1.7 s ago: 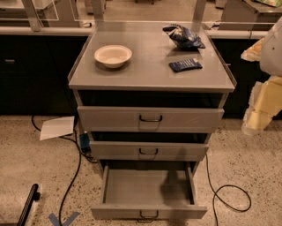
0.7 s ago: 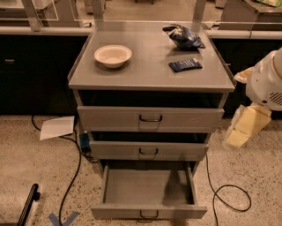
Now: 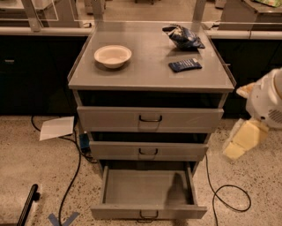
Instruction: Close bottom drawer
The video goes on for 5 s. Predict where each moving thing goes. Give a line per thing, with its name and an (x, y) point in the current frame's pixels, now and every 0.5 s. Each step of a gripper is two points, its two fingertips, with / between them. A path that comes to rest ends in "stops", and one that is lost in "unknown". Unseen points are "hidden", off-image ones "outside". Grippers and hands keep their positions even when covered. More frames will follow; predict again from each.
white robot gripper with yellow fingers: (227, 158)/(238, 91) (212, 179)/(232, 120) (198, 188)/(216, 151) (203, 174)/(208, 162) (202, 176)/(203, 172) (198, 185)/(199, 182) (195, 194)/(196, 191) (187, 193)/(188, 190) (187, 195)/(188, 192) (188, 205)/(189, 201) (188, 214)/(189, 211)

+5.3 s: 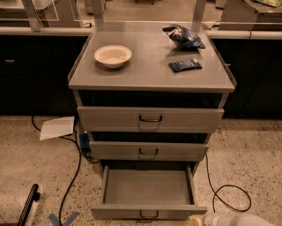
gray drawer with black handle: (148, 191) (148, 191) (148, 191) (148, 191) (148, 191) (148, 191) (148, 191) (148, 190) (148, 189) (148, 186) (148, 181)
white robot gripper with yellow fingers: (189, 220)/(190, 217) (188, 224)/(189, 222) (183, 224)/(184, 221) (178, 221)/(178, 218) (174, 219)/(175, 216) (173, 216)/(174, 213) (173, 215)/(174, 211) (173, 214)/(173, 211) (172, 213)/(173, 210) (167, 209)/(168, 206) (163, 203)/(163, 200)

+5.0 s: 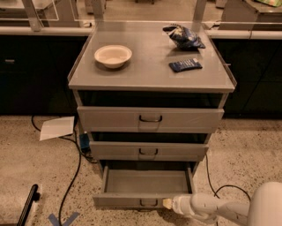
gray drawer with black handle: (148, 181) (148, 177) (148, 176) (148, 176) (148, 176) (148, 176) (148, 172) (148, 166) (148, 162) (148, 158) (148, 158)
white robot gripper with yellow fingers: (163, 203)/(163, 200) (160, 196)/(161, 193) (160, 194)/(161, 191) (161, 196)/(162, 193) (161, 196)/(161, 193) (163, 197)/(164, 194) (164, 194)/(164, 191) (163, 185)/(164, 183) (161, 179)/(161, 176) (159, 176)/(160, 174) (160, 180)/(160, 178)

